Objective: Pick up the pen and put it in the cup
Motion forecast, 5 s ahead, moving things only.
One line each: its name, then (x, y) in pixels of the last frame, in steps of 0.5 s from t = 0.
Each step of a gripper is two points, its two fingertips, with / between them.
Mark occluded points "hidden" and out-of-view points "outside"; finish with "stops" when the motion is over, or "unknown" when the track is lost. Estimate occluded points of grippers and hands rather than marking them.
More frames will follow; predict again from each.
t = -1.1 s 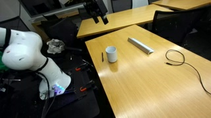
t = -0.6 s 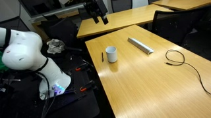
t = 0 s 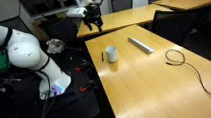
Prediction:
black pen: (103, 57) (103, 57) (103, 57) (103, 57) (103, 57) (103, 57) (103, 57) (103, 53) (104, 46) (105, 40) (103, 36)
gripper: (101, 31)/(92, 30) (103, 41)/(93, 42) (103, 47)/(94, 48) (103, 47)/(94, 48) (104, 51)/(95, 53) (105, 54)/(98, 56) (105, 54)/(102, 55) (102, 51)/(101, 52) (104, 42)/(103, 42) (104, 34)/(103, 35) (102, 31)/(101, 31)

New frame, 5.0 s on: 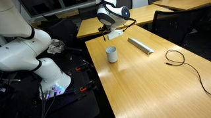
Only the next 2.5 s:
black pen: (103, 36) (105, 38) (106, 43) (108, 48) (110, 51) (110, 53)
gripper: (102, 31)/(101, 31) (103, 32)/(102, 32) (104, 37)/(103, 38) (107, 42)/(105, 43) (110, 42)/(105, 44) (113, 38)/(104, 42)

